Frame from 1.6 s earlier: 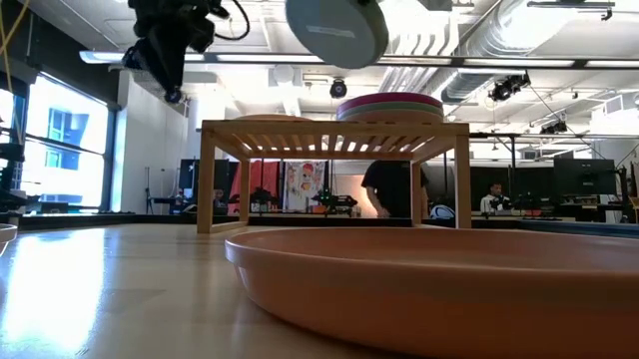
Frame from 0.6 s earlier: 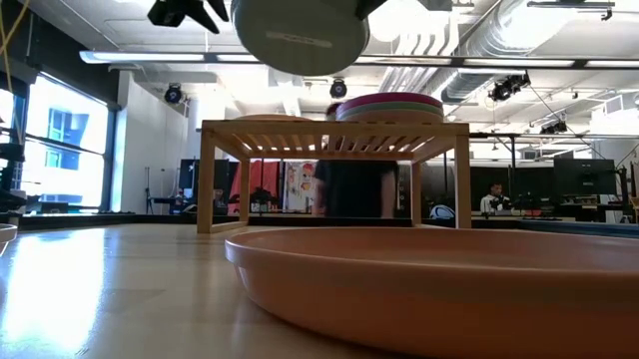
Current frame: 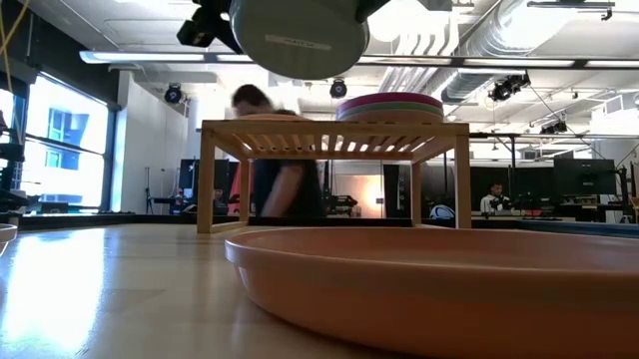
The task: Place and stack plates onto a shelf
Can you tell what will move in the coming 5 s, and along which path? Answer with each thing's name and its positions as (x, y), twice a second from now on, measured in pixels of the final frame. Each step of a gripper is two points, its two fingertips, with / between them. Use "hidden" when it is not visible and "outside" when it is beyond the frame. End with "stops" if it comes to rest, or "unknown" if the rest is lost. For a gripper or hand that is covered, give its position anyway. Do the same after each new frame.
pale green plate: (300, 28) (300, 30) (301, 33) (281, 39) (274, 75) (276, 98) (273, 104) (271, 110) (269, 117) stops
robot's left gripper: (242, 54)/(250, 45) (247, 61)/(251, 57) (249, 61)/(250, 61) (246, 69)/(246, 69) (237, 88)/(237, 88) (238, 106)/(239, 106) (239, 123)/(240, 123) (239, 126)/(239, 125) (236, 126)/(242, 124) (232, 104)/(238, 101) (251, 114)/(256, 111)
robot's right gripper: (358, 20)/(358, 20) (359, 23)/(359, 23) (358, 25)/(358, 25) (368, 25)/(358, 22) (376, 20)/(368, 18) stops

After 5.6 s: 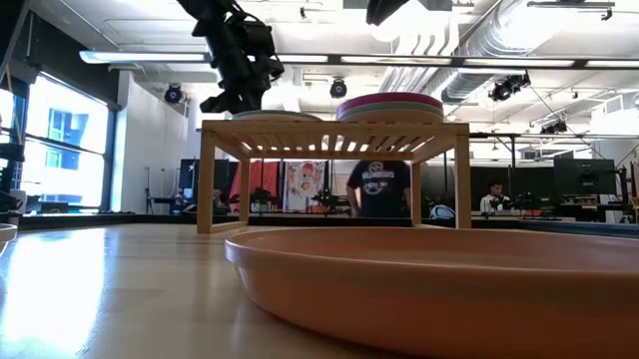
salmon orange plate: (461, 287) (461, 287) (461, 287) (461, 287) (461, 287) (461, 287) (483, 289) (527, 297) (534, 250) (449, 136) (393, 89)
robot's left gripper: (252, 131)/(258, 128) (245, 97)/(249, 93) (199, 50)/(200, 42) (149, 41)/(145, 31) (106, 50)/(99, 38) (84, 44)/(73, 30) (76, 39)/(64, 24) (77, 39)/(65, 25) (89, 47)/(78, 34) (117, 62)/(110, 53) (209, 72)/(211, 65)
robot's right gripper: (375, 25)/(369, 25) (374, 21)/(370, 23) (375, 7)/(377, 19) (398, 35)/(401, 48) (468, 115)/(464, 123) (518, 169)/(525, 163) (579, 253)/(584, 240) (609, 267)/(609, 266) (599, 171)/(599, 171) (501, 66)/(501, 66) (448, 54)/(448, 54)

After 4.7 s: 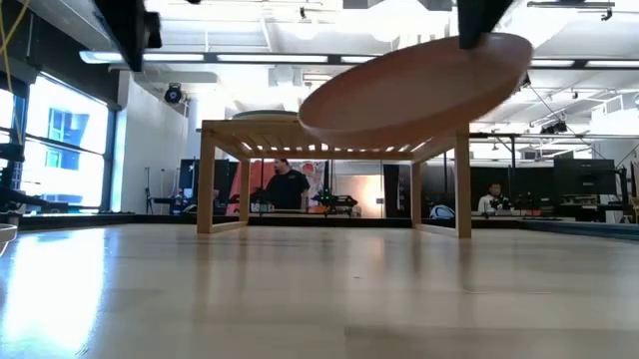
salmon orange plate: (415, 90) (379, 89) (342, 89) (322, 82) (308, 75) (302, 68) (294, 56) (282, 47) (278, 64) (277, 87) (275, 105)
robot's left gripper: (139, 71)/(136, 63) (235, 73)/(239, 65) (252, 73)/(256, 65) (255, 72)/(259, 65) (255, 73)/(259, 66) (257, 71)/(257, 71) (255, 72)/(255, 72) (241, 79)/(241, 79) (244, 63)/(244, 63) (240, 85)/(240, 85) (236, 115)/(236, 115)
robot's right gripper: (471, 51)/(471, 51) (439, 61)/(439, 61) (399, 65)/(399, 65) (377, 62)/(377, 62) (365, 56)/(365, 56) (367, 54)/(367, 54) (355, 49)/(364, 56) (363, 32)/(377, 46) (368, 46)/(380, 56) (373, 59)/(383, 65) (378, 64)/(387, 70)

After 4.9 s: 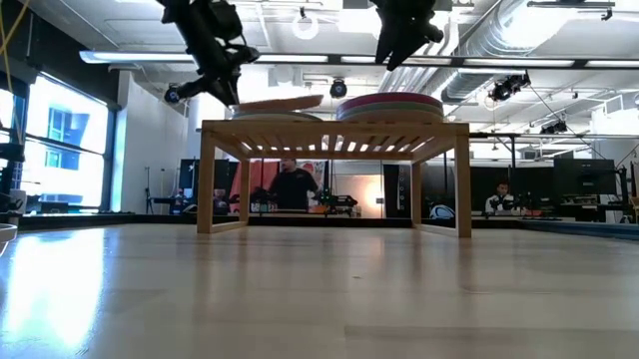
robot's left gripper: (237, 112)/(238, 111) (233, 118)/(234, 117) (235, 118)/(235, 118) (235, 121)/(236, 120) (234, 121)/(238, 120) (245, 106)/(249, 103) (257, 122)/(261, 119) (260, 126)/(264, 123) (230, 76)/(234, 73) (169, 21)/(169, 15) (53, 15)/(42, 6)
robot's right gripper: (378, 64)/(387, 70) (378, 64)/(387, 70) (378, 64)/(387, 70) (377, 64)/(388, 70) (378, 64)/(388, 70) (379, 65)/(389, 71) (379, 65)/(389, 71) (380, 66)/(390, 71) (379, 63)/(388, 71) (384, 50)/(395, 62) (389, 10)/(404, 28)

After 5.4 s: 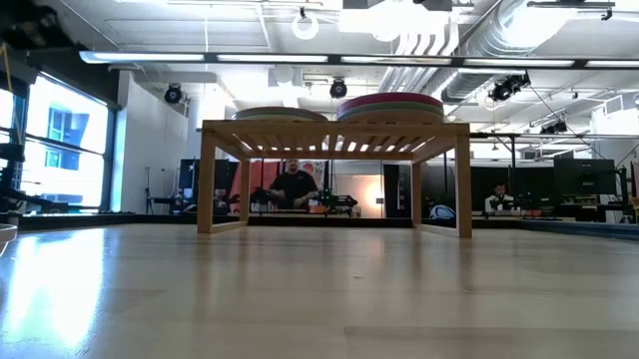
cream plate: (3, 238) (3, 238) (3, 238) (3, 238) (2, 236) (0, 233) hidden (66, 171) (201, 96) (254, 77) (258, 57)
robot's left gripper: outside outside outside outside outside outside outside (26, 169)/(26, 169) (182, 116)/(182, 116) (215, 84)/(215, 84) (219, 57)/(219, 57)
robot's right gripper: outside/(415, 2) outside outside/(408, 14) outside/(407, 14) outside/(403, 11) outside/(401, 10) outside/(400, 9) outside/(394, 18) (353, 35)/(369, 45) (322, 29)/(335, 35) (312, 25)/(321, 30)

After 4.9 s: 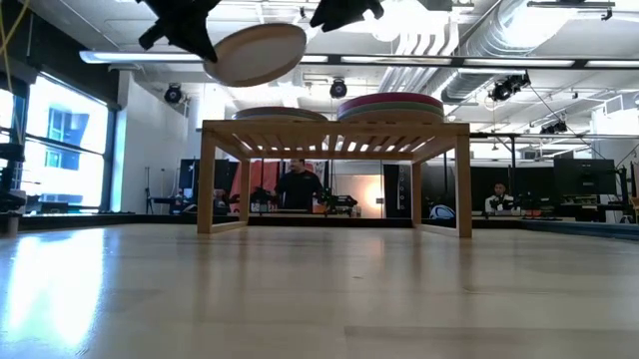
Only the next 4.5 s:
cream plate: (255, 56) (272, 63) (284, 56) (289, 55) (293, 56) (298, 57) (303, 56) (307, 70) (291, 83) (285, 95)
robot's left gripper: (215, 61)/(215, 61) (230, 68)/(230, 68) (245, 59)/(245, 59) (246, 58)/(246, 57) (251, 55)/(253, 54) (246, 54)/(253, 50) (243, 48)/(250, 43) (251, 42)/(257, 35) (260, 29)/(265, 21) (259, 30)/(264, 23)
robot's right gripper: (312, 24)/(322, 28) (313, 28)/(322, 31) (318, 35)/(327, 38) (324, 38)/(324, 38) (326, 42)/(326, 42) (329, 45)/(329, 45) (339, 55)/(339, 55) (344, 69)/(344, 69) (322, 94)/(322, 94) (317, 105)/(317, 105)

